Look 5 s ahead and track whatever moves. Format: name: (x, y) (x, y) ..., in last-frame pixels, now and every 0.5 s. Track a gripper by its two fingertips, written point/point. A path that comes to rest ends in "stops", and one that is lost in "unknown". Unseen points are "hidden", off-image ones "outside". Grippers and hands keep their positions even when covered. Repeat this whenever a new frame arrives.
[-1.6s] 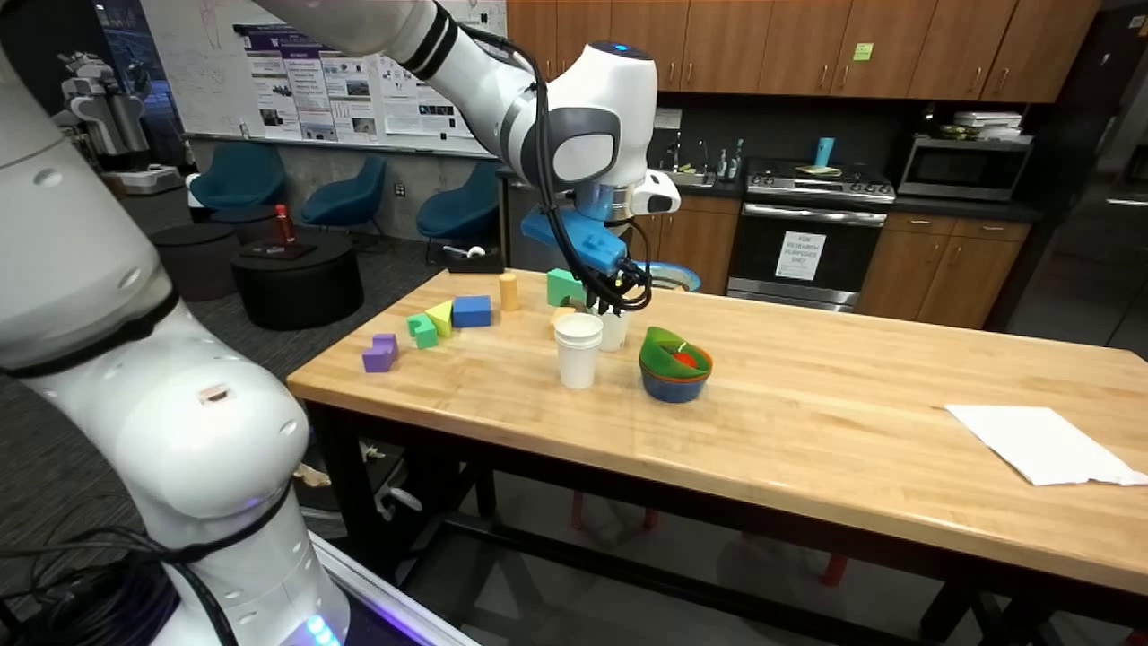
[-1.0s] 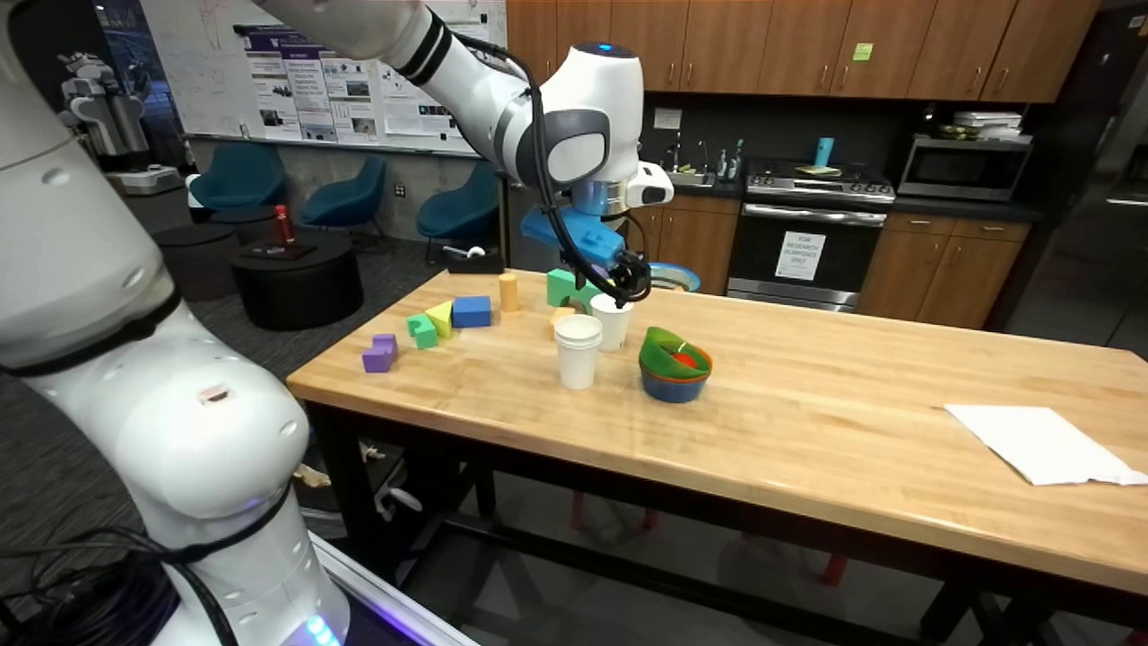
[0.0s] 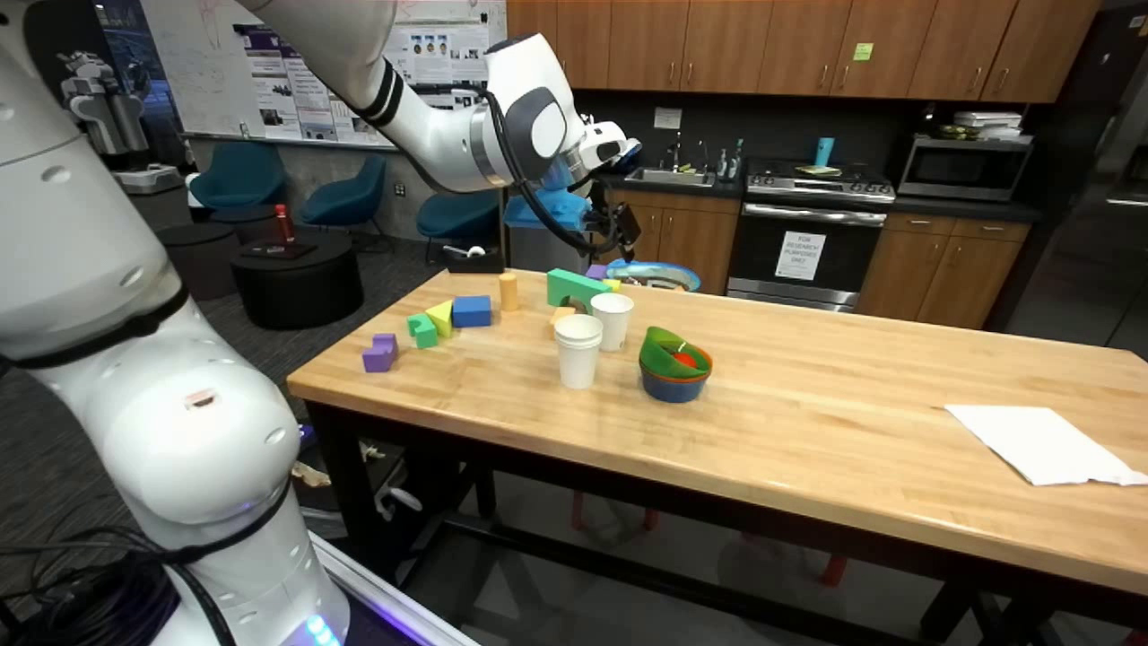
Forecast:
gripper: (629, 261)/(588, 256) (626, 265)/(585, 260) (585, 294)/(542, 280) (594, 297)/(553, 277) (616, 305)/(577, 284) (638, 306)/(600, 286) (643, 312)/(606, 292) (644, 321)/(608, 302) (644, 322)/(611, 303) (642, 324)/(612, 307) (637, 325)/(615, 312)

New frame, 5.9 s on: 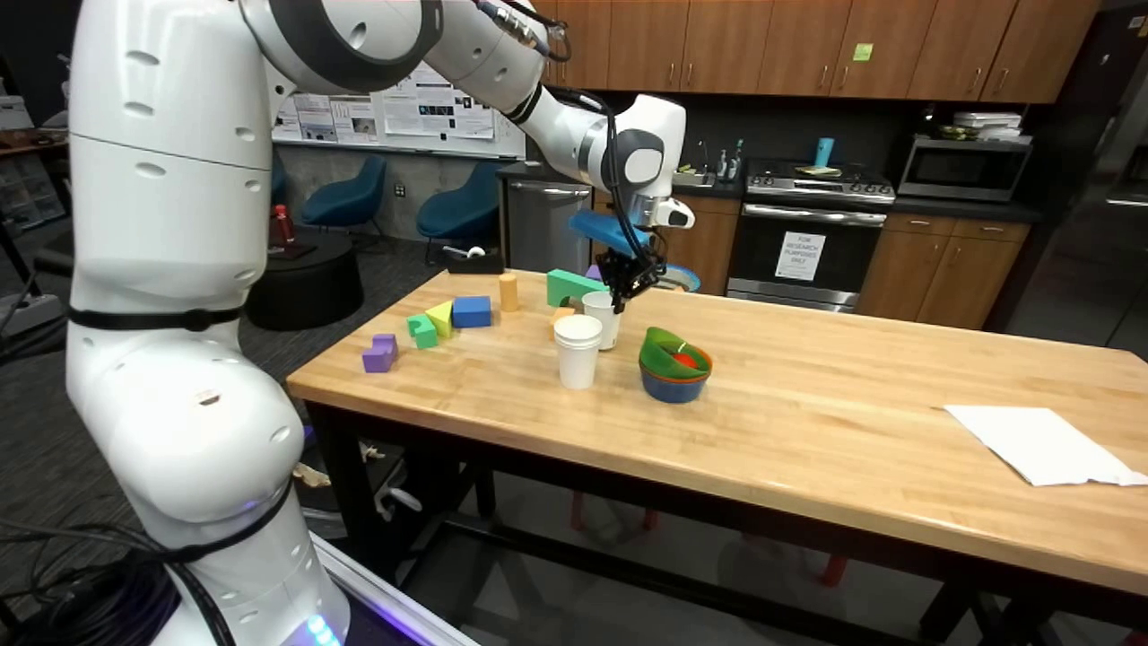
white paper cup: (603, 319) (576, 285) (558, 260) (559, 269) (560, 278) (563, 286) (569, 291) (576, 295) (580, 299) stops
gripper: (617, 313)/(616, 312) (595, 280)/(593, 279) (577, 252)/(575, 251) (573, 251)/(571, 250) (586, 265)/(584, 264) (585, 285)/(583, 284) (589, 294)/(587, 292) (597, 292)/(595, 291) (604, 294)/(602, 293) stops

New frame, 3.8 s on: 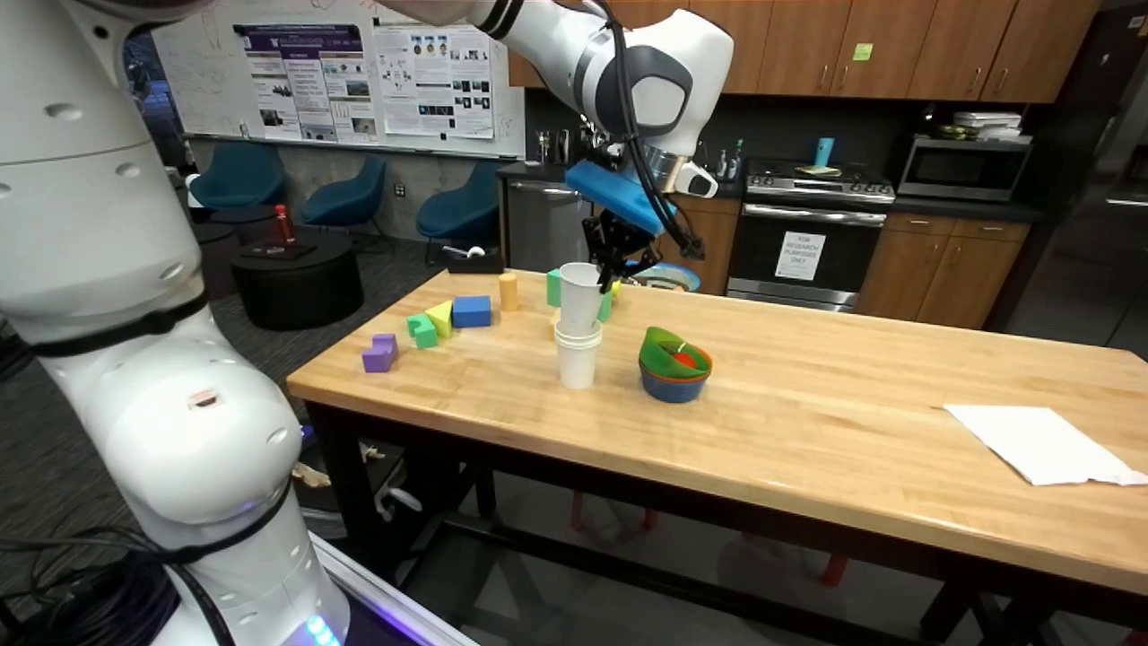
white paper cup: (579, 298) (580, 301) (581, 303) (579, 307) (574, 314) (573, 327) (574, 343) stops
gripper: (602, 293)/(601, 292) (606, 294)/(604, 293) (606, 299)/(604, 297) (603, 304)/(601, 302) (596, 308)/(594, 307) (598, 321)/(596, 320) (605, 339)/(596, 334) (620, 344)/(587, 323) (623, 317)/(577, 291) (603, 278)/(554, 253) (578, 266)/(525, 245)

